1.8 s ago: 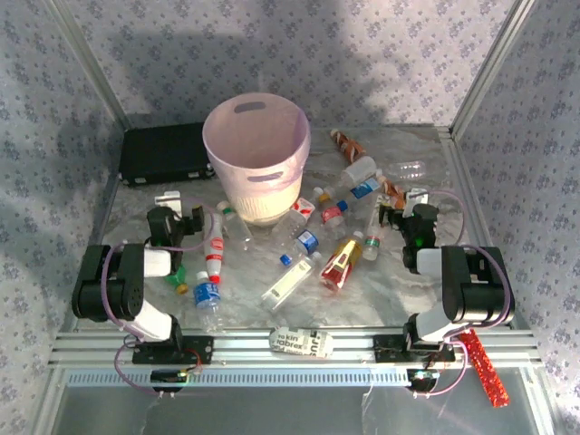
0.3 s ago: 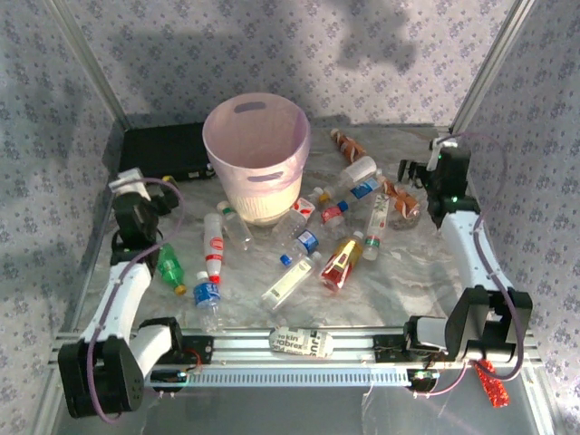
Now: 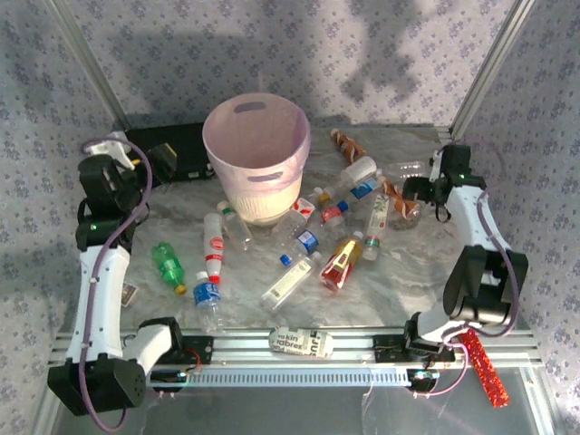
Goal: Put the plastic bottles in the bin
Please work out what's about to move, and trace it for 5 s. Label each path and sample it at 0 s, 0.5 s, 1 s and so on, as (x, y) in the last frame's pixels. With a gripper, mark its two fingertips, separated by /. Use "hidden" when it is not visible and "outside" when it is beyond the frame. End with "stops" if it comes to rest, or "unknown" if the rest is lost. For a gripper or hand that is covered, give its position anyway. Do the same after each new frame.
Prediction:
brown-labelled bottle with cream cap: (398, 199) (398, 199) (399, 198) (395, 180) (390, 161) (338, 119) (264, 122) (255, 135) hidden hidden hidden
clear tea bottle with green band and printed label: (376, 227) (376, 227) (382, 226) (385, 225) stops
robot's left gripper: (141, 163)/(166, 150) (185, 163)/(201, 151) (202, 161)/(218, 151) (202, 162)/(217, 152) (202, 161)/(217, 152) (202, 161)/(216, 152) (206, 161)/(220, 152) (204, 161)/(218, 153) (203, 162)/(218, 153) (199, 161)/(216, 152) (187, 146)/(218, 145)
robot's right gripper: (410, 192)/(440, 198) (397, 196)/(420, 198) (389, 197)/(411, 198) (389, 205)/(405, 205) (394, 191)/(409, 190) (332, 129)/(350, 123) (250, 136)/(265, 126) (250, 143)/(268, 132) (248, 146)/(273, 128) (357, 135)/(394, 138) (422, 210)/(437, 236)

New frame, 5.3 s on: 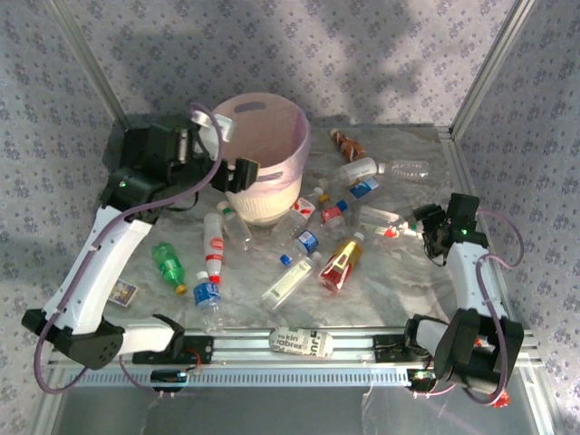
clear tea bottle with green band and printed label: (390, 224) (390, 224) (390, 229) (387, 221) (383, 209) (367, 209) (356, 209) (346, 169) (337, 119) (294, 115) (267, 125)
robot's left gripper: (223, 152)/(254, 165) (247, 166)/(274, 185) (249, 167)/(276, 185) (267, 168)/(292, 186) (310, 174)/(335, 199) (340, 192)/(361, 218) (344, 198)/(365, 222) (350, 196)/(365, 213) (337, 131)/(355, 147) (250, 99)/(269, 104) (258, 127)/(275, 133)
robot's right gripper: (419, 216)/(428, 240) (406, 220)/(414, 244) (410, 221)/(415, 237) (426, 206)/(429, 219) (422, 183)/(426, 194) (378, 187)/(385, 196) (378, 183)/(384, 191) (380, 174)/(391, 192) (406, 184)/(421, 211) (388, 210)/(408, 233) (379, 223)/(403, 243)

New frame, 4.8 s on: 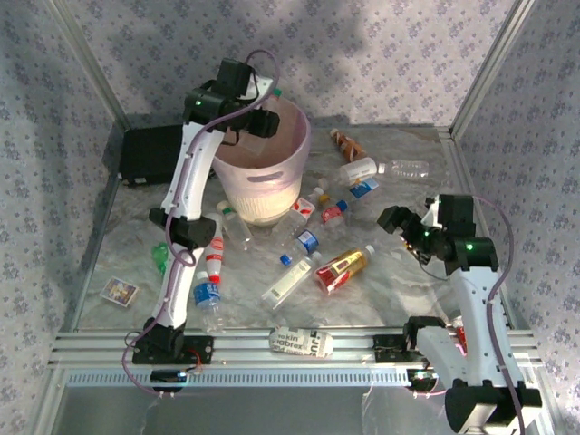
clear tea bottle with green band and printed label: (264, 120) (271, 133) hidden hidden hidden hidden hidden hidden hidden hidden hidden
gold and red bottle: (343, 269) (343, 269) (343, 269) (343, 269) (349, 276) (349, 276) (348, 273) (349, 258) (349, 223) (336, 182) (319, 167)
white bin with pink liner: (257, 159) (257, 159) (257, 159) (258, 163) (251, 183) (246, 186) stops
white bottle with red cap: (213, 247) (213, 247) (213, 247) (213, 247) (200, 252) (195, 255) stops
plain clear bottle with green neck band: (236, 227) (236, 227) (236, 227) (234, 229) (221, 244) (217, 247) stops
clear bottle with red and white label: (296, 217) (296, 217) (296, 217) (299, 219) (303, 228) stops
small bottle with blue label and blue cap: (304, 244) (304, 244) (304, 244) (304, 245) (315, 253) stops
small bottle with red label and yellow cap: (332, 217) (332, 217) (332, 217) (336, 222) (344, 227) stops
robot's left gripper: (255, 120)/(272, 126) (261, 141)/(276, 147) (256, 155)/(281, 169) (241, 158)/(268, 175) (211, 171)/(243, 187) (211, 143)/(245, 154) (199, 156)/(235, 167) (218, 186)/(251, 196) (257, 168)/(287, 183) (299, 163)/(326, 183) (314, 166)/(335, 182)
robot's right gripper: (381, 221)/(403, 242) (379, 224)/(404, 245) (375, 223)/(400, 243) (365, 224)/(393, 241) (353, 235)/(381, 250) (350, 251)/(375, 265) (347, 258)/(368, 268) (352, 252)/(368, 260) (357, 196)/(372, 204) (342, 159)/(356, 166) (330, 151)/(343, 157)

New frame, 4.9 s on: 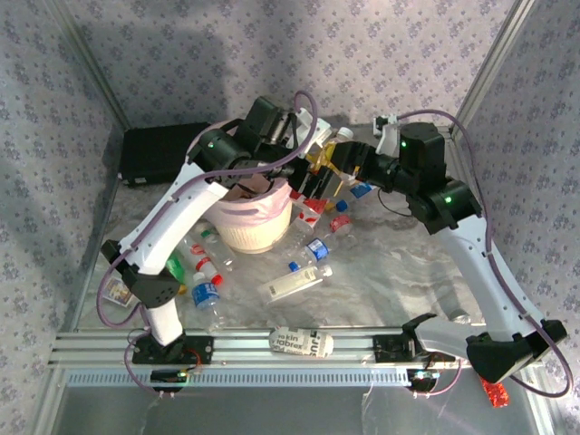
gold and red bottle: (323, 169) (303, 155) (283, 141) (257, 151) (239, 170) (241, 191) stops
square bottle with cream label: (294, 284) (294, 284) (294, 284) (294, 284) (294, 284) (294, 284) (294, 284) (294, 284) (294, 284) (295, 283) (304, 264)
robot's left gripper: (313, 164)/(337, 184) (314, 165)/(332, 178) (285, 146)/(304, 155) (225, 148)/(245, 152) (229, 168)/(251, 172) (227, 168)/(256, 175) (221, 143)/(253, 153) (219, 142)/(252, 154) (212, 151)/(246, 164) stops
robot's right gripper: (331, 152)/(344, 157) (326, 147)/(343, 155) (350, 136)/(372, 148) (366, 155)/(389, 170) (368, 177)/(393, 193) (370, 186)/(396, 202) (327, 246)/(352, 255) (298, 268)/(326, 285) (295, 268)/(322, 287) (301, 270)/(322, 285) (311, 249)/(329, 262)

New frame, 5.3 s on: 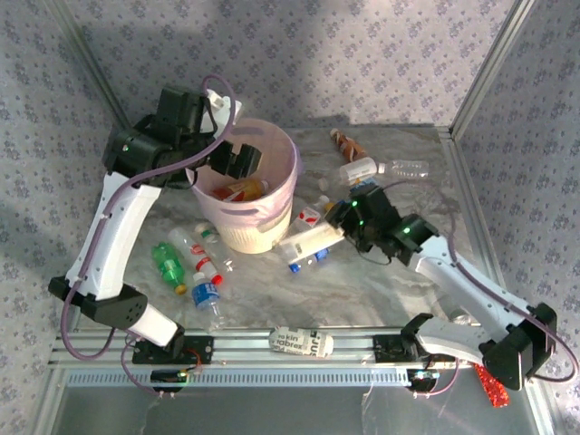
square bottle with cream label: (315, 239) (331, 189) (319, 177) (311, 170) (303, 162) (281, 149) (259, 151) (242, 166) (247, 191) (247, 197) (247, 197)
robot's left gripper: (219, 140)/(254, 156) (275, 143)/(304, 171) (300, 157)/(325, 186) (307, 165)/(321, 181) (299, 160)/(309, 171) (277, 148)/(289, 157) (248, 151)/(261, 159) (229, 159)/(249, 170) (219, 149)/(249, 165) (211, 147)/(243, 163) (205, 149)/(238, 165)
robot's right gripper: (331, 219)/(347, 233) (348, 162)/(364, 176) (334, 148)/(349, 158) (329, 142)/(342, 151) (319, 135)/(340, 150) (344, 116)/(363, 135) (387, 124)/(404, 147) (411, 158)/(430, 185) (407, 165)/(424, 191) (410, 155)/(420, 183) (405, 153)/(413, 179)

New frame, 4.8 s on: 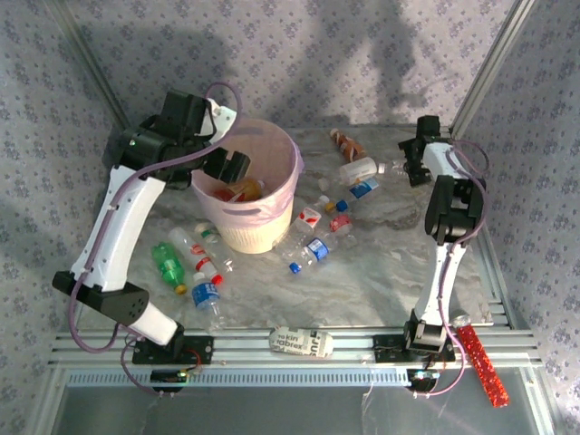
clear ribbed bottle with white cap: (403, 169) (403, 169) (416, 163) (409, 150) (363, 131) (308, 133) (264, 138) (261, 141) (254, 146) (246, 152) (241, 178)
robot's left gripper: (209, 148)/(241, 164) (205, 149)/(238, 165) (206, 146)/(240, 161) (216, 145)/(249, 159) (234, 146)/(263, 158) (248, 152)/(272, 162) (252, 150)/(272, 157) (256, 149)/(272, 154) (252, 148)/(267, 152) (240, 158)/(257, 162) (232, 167)/(255, 173)
robot's right gripper: (406, 153)/(414, 180) (406, 158)/(412, 180) (415, 160)/(420, 175) (421, 144)/(425, 159) (368, 116)/(376, 128) (282, 123)/(292, 129) (258, 127)/(267, 133) (255, 128)/(264, 134) (264, 114)/(278, 126) (347, 115)/(368, 131) (371, 160)/(393, 179)

